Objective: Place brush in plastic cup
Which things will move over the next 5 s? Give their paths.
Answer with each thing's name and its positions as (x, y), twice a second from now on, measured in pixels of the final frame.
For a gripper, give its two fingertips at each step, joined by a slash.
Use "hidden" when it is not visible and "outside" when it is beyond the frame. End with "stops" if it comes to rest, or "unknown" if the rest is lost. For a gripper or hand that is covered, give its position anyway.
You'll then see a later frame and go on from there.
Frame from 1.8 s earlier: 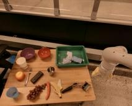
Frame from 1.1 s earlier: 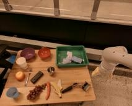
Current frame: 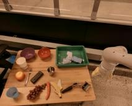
robot's right gripper: (95, 75)/(112, 79) (95, 75)/(112, 79) (91, 75)/(108, 79) (80, 74)/(96, 79) (80, 75)/(96, 79) (75, 80)/(90, 85) (71, 84)/(86, 89) (68, 88)/(83, 93) (66, 87)/(80, 92) (65, 85)/(79, 90) (69, 87)/(75, 89)

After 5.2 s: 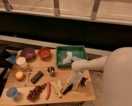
black-handled brush: (75, 85) (76, 83) (79, 77) (80, 71) (73, 68) (63, 65) (60, 64) (52, 65) (40, 71) (38, 72) (35, 75)
robot's right gripper: (71, 87)/(73, 88) (74, 86)/(75, 87) (78, 83)/(79, 83) (80, 77)/(81, 77) (76, 72)/(77, 72) (65, 68)/(66, 67) (63, 66)/(64, 66) (55, 67)/(55, 66) (43, 73)/(43, 72) (41, 74)/(42, 73) (38, 77)/(39, 76)

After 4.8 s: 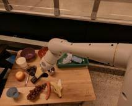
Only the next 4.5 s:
black-handled brush: (37, 73) (32, 78) (24, 82) (23, 83) (22, 84) (20, 86) (18, 89) (20, 92) (19, 90) (18, 88)
robot's right gripper: (40, 75)/(41, 74) (36, 79)/(36, 78) (29, 83)/(29, 83) (29, 84)/(29, 83) (27, 86)/(27, 85) (24, 88)/(24, 87) (21, 91)/(22, 90) (24, 93)/(24, 92) (23, 94)/(27, 90) (19, 93)/(29, 84)

